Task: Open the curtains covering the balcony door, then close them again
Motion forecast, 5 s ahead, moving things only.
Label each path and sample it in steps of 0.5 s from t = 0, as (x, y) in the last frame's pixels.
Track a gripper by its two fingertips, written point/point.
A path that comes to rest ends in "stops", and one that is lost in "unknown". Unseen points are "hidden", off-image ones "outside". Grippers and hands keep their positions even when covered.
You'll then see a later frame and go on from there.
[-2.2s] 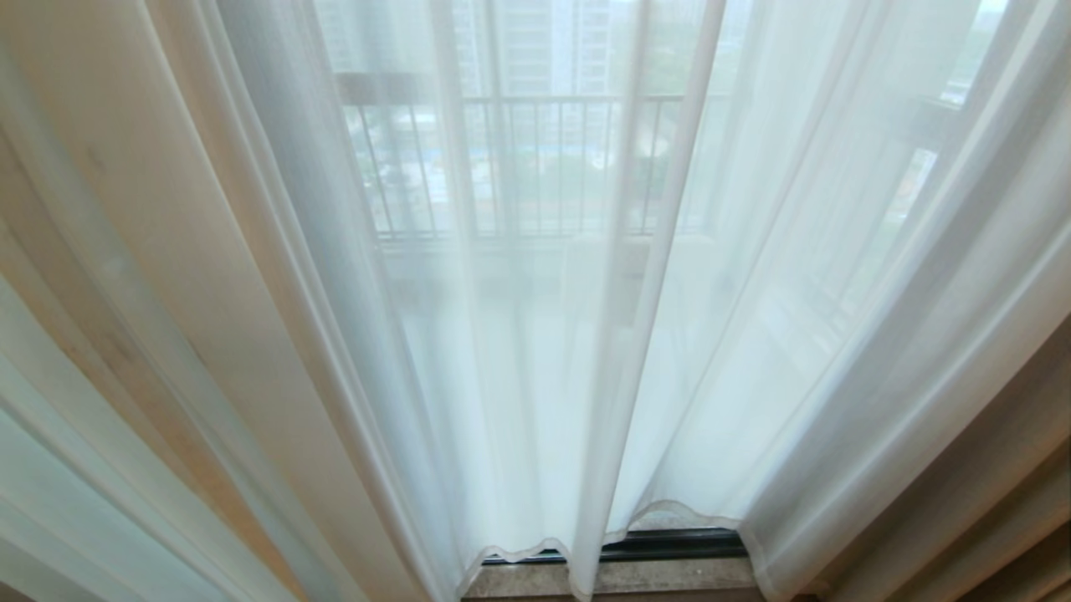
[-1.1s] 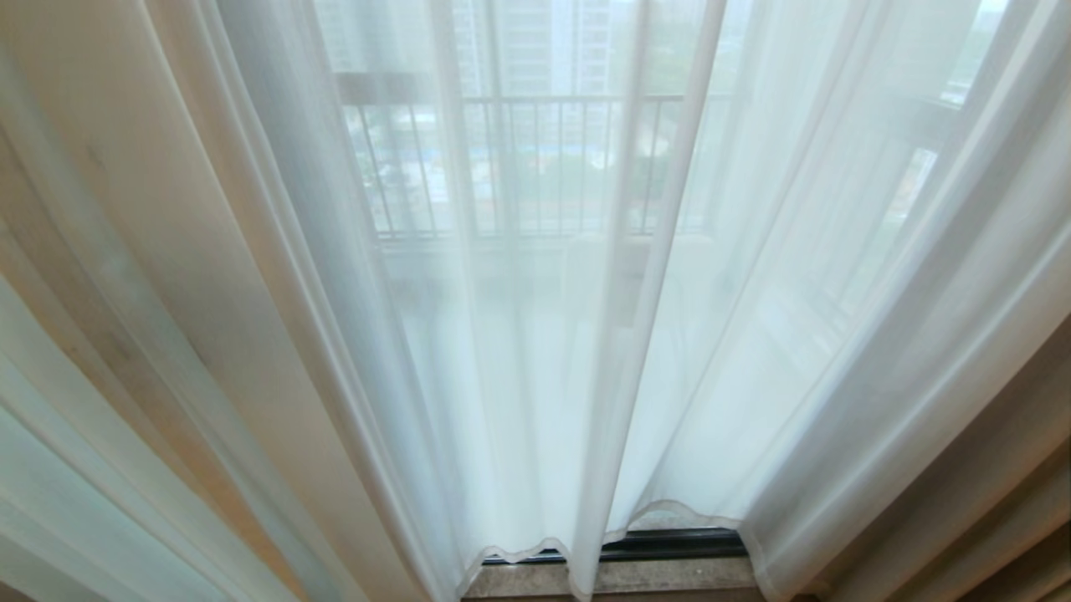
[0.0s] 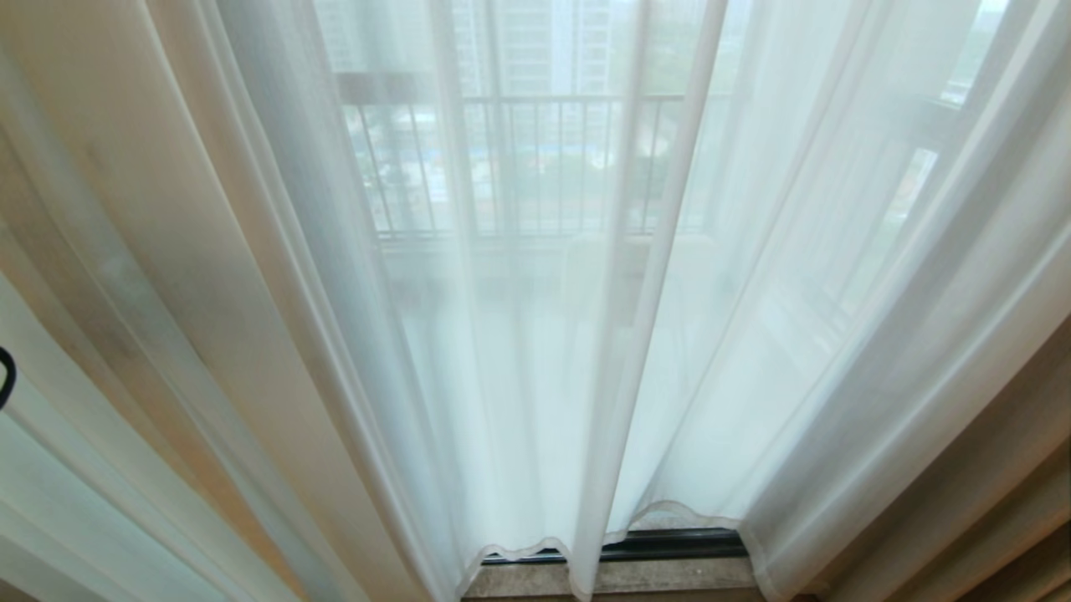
robot's left gripper: outside outside/(45, 301) outside/(66, 276) outside/(88, 252) outside/(54, 216) outside/(93, 207) (12, 243)/(103, 207) (39, 238)/(84, 220) (55, 230)/(58, 229) (35, 194)/(38, 193) (30, 171)/(33, 171)

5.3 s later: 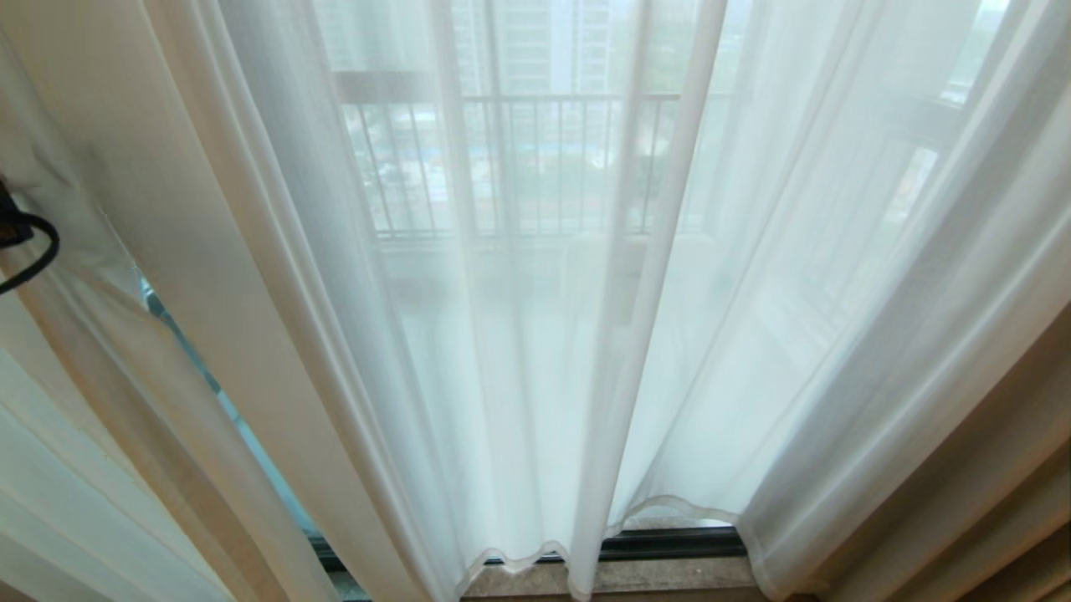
white sheer curtain panel: (114, 413) (121, 412) (122, 415) (123, 414) (129, 402) (136, 384) (139, 373) (146, 362) (166, 344) (191, 324) (216, 314)
white sheer curtain panel: (552, 268) (552, 268) (552, 268) (554, 268) (583, 268) (633, 269) (684, 273) (737, 280) (787, 287) (835, 294) (876, 307)
robot's left gripper: (13, 190)/(16, 190) outside stops

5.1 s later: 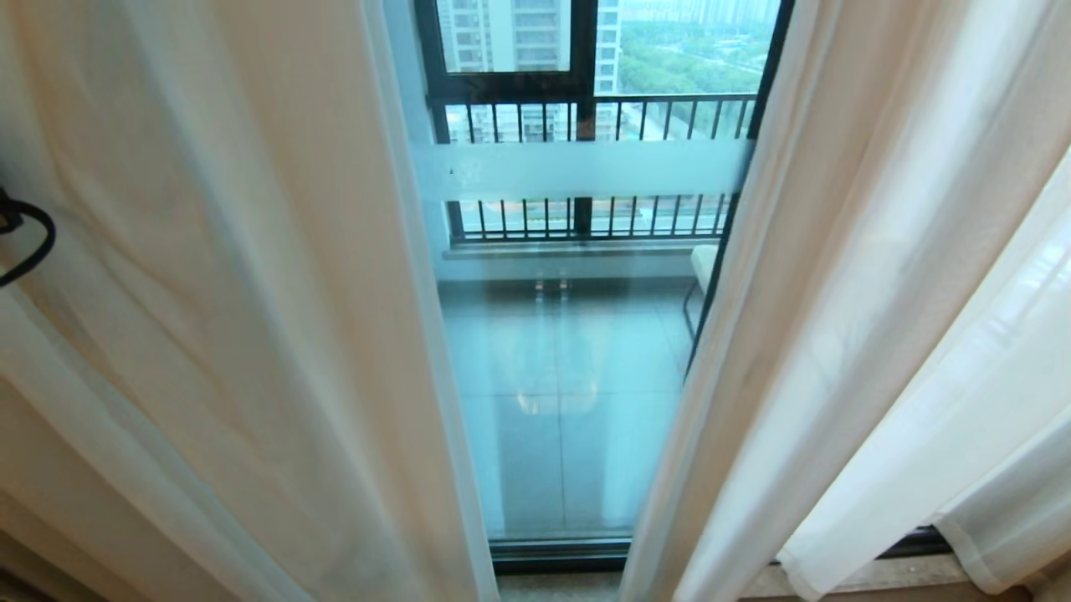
white sheer curtain panel: (219, 313) (238, 309) (248, 305) (247, 300) (246, 297) (245, 297) (244, 296) (249, 296) (227, 300) (189, 317) (148, 356)
white sheer curtain panel: (882, 309) (917, 335) (946, 370) (962, 421) (970, 446) stops

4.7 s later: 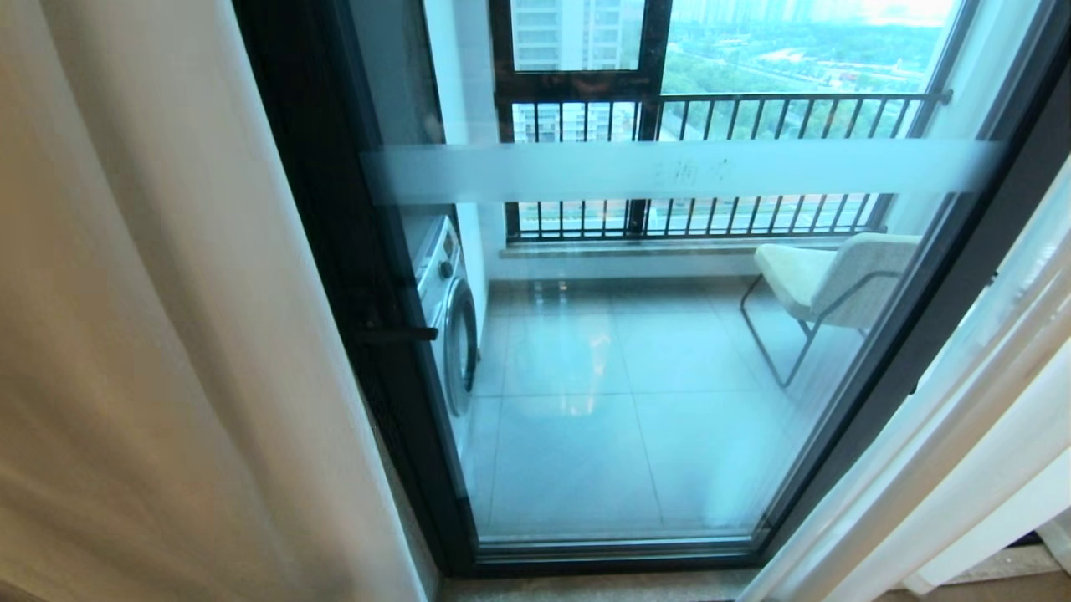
white sheer curtain panel: (174, 328) (136, 371) (117, 423) (112, 435) (108, 447) (110, 451) (114, 443) stops

